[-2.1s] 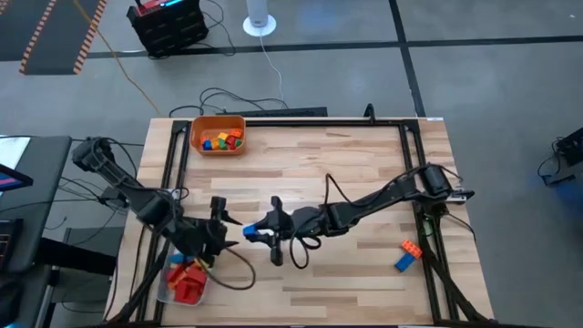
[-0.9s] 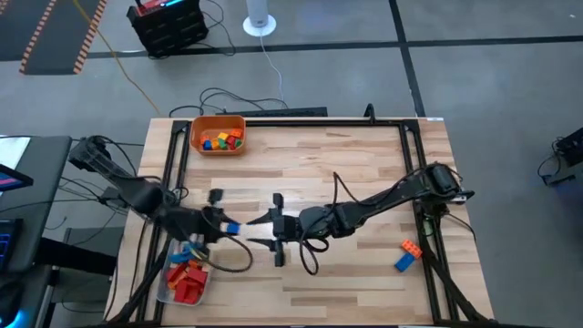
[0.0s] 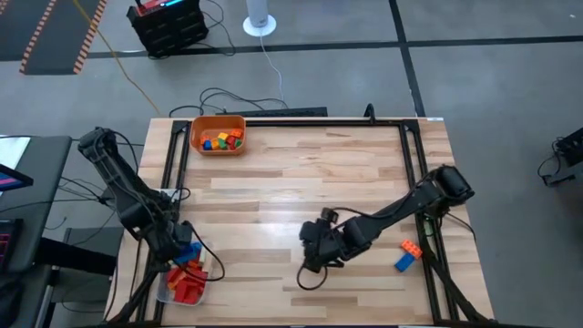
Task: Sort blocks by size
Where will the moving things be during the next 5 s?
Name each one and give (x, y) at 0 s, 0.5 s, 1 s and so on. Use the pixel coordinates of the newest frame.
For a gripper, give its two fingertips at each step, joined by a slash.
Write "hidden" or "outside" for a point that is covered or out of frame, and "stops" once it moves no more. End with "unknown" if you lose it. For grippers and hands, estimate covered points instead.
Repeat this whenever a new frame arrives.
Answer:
orange studded brick: (412, 249) (412, 249) (412, 249) (412, 249) (393, 243) (346, 230) (299, 216) (260, 212) (235, 221) (215, 228) (194, 235)
robot's left gripper: (176, 247)/(174, 258) (194, 220)/(192, 235) (202, 212)/(201, 227) (202, 212)/(201, 227) (202, 212)/(201, 227) (212, 203)/(211, 218) (231, 211)/(229, 227) (247, 211)/(245, 227) (253, 217)/(250, 233) (255, 216)/(254, 225) (196, 238)/(194, 246)
robot's right gripper: (303, 245)/(309, 231) (364, 246)/(372, 233) (396, 247)/(404, 235) (407, 247)/(417, 237) (406, 249)/(415, 241) (374, 229)/(380, 222) (295, 205)/(300, 195) (253, 219)/(255, 207) (238, 226)/(239, 214) (238, 224)/(239, 210) (260, 235)/(263, 218)

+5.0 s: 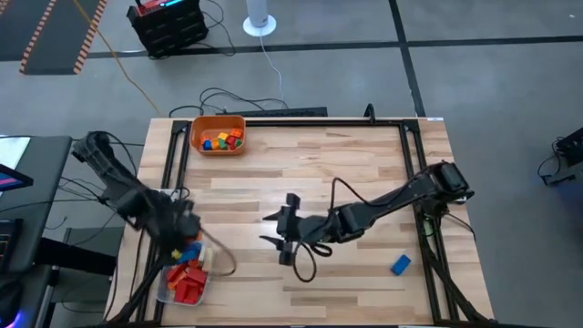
orange studded brick: (194, 235) (187, 254) (182, 269) stops
blue rectangular block: (401, 264) (401, 264) (401, 264) hidden hidden hidden hidden (287, 228) (248, 219) (227, 223) (211, 223)
robot's left gripper: (196, 238)/(194, 246) (188, 257)/(183, 270) (198, 234)/(193, 254) (207, 223)/(204, 243) (207, 222)/(204, 242) (207, 222)/(204, 242) (210, 220)/(207, 239) (232, 221)/(229, 241) (245, 213)/(243, 235) (249, 217)/(248, 228) (229, 215)/(228, 224)
robot's right gripper: (260, 235)/(263, 218) (272, 236)/(277, 220) (333, 253)/(343, 242) (389, 279)/(386, 262) (404, 276)/(399, 261) (405, 270)/(399, 256) (383, 264)/(380, 254) (283, 231)/(285, 221) (245, 224)/(247, 212) (224, 227)/(226, 213) (233, 238)/(233, 220)

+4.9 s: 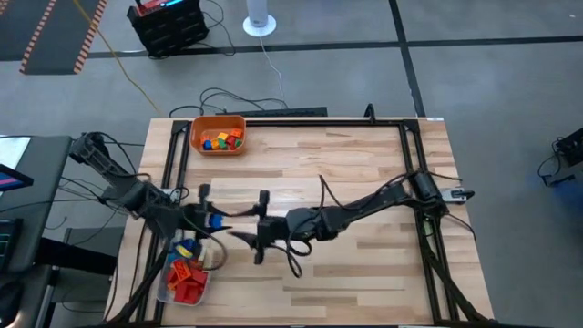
blue rectangular block: (215, 220) (197, 231) (189, 247) (186, 254) stops
robot's left gripper: (236, 216)/(235, 225) (206, 231)/(204, 239) (189, 254)/(187, 262) (195, 241)/(190, 261) (206, 217)/(204, 236) (208, 198)/(209, 215) (219, 226)/(217, 240) (216, 255)/(207, 267) (222, 240)/(213, 252) (232, 217)/(228, 226) (234, 200)/(234, 206)
robot's right gripper: (228, 233)/(230, 216) (257, 244)/(257, 227) (266, 253)/(266, 237) (276, 248)/(276, 233) (308, 227)/(310, 214) (318, 208)/(320, 197) (335, 200)/(336, 192) (348, 202)/(348, 195) (354, 200)/(354, 193) (355, 192)/(355, 185) (355, 187)/(355, 183)

